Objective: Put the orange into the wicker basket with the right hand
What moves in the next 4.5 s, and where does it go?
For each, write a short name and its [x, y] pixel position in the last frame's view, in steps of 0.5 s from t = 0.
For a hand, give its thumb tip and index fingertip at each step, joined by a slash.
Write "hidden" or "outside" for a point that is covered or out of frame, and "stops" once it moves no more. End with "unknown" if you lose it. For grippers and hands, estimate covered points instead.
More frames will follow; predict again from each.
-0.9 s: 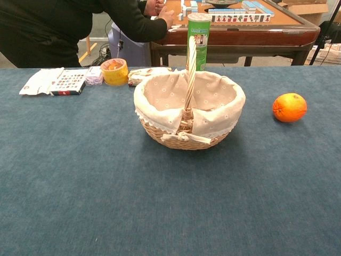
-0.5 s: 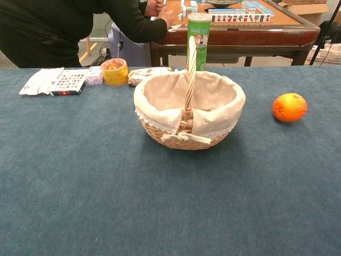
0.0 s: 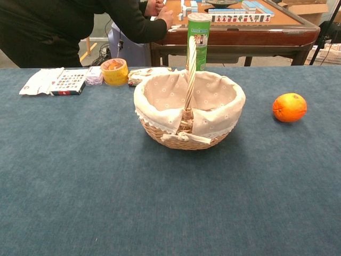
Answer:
orange: [289, 108] [289, 108] [289, 108] [290, 107] [280, 94] [246, 65] [222, 61] [211, 95] [180, 106] hidden
right robot hand: outside [331, 104]/[298, 60] [307, 112]/[280, 75] [291, 118]/[273, 93] [276, 107]/[262, 87] [242, 79]/[225, 57] [219, 77]/[201, 54] [220, 88]/[197, 55] [247, 84]/[212, 39] [316, 75]/[284, 22]
human hand on the right: [165, 7]/[174, 12] [165, 7]/[174, 12] [165, 7]/[173, 12] [165, 7]/[173, 12] [150, 7]/[160, 9] [155, 9]/[163, 11] [163, 12]/[169, 12] [161, 14]/[168, 12] [160, 13]/[167, 12] [158, 12]/[165, 11]
human hand on the left: [160, 1]/[163, 2] [160, 1]/[163, 2] [160, 1]/[163, 3] [160, 1]/[163, 3] [151, 1]/[155, 3] [147, 10]/[151, 13] [148, 18]/[152, 21] [148, 20]/[153, 22] [148, 18]/[152, 21] [148, 11]/[152, 14]

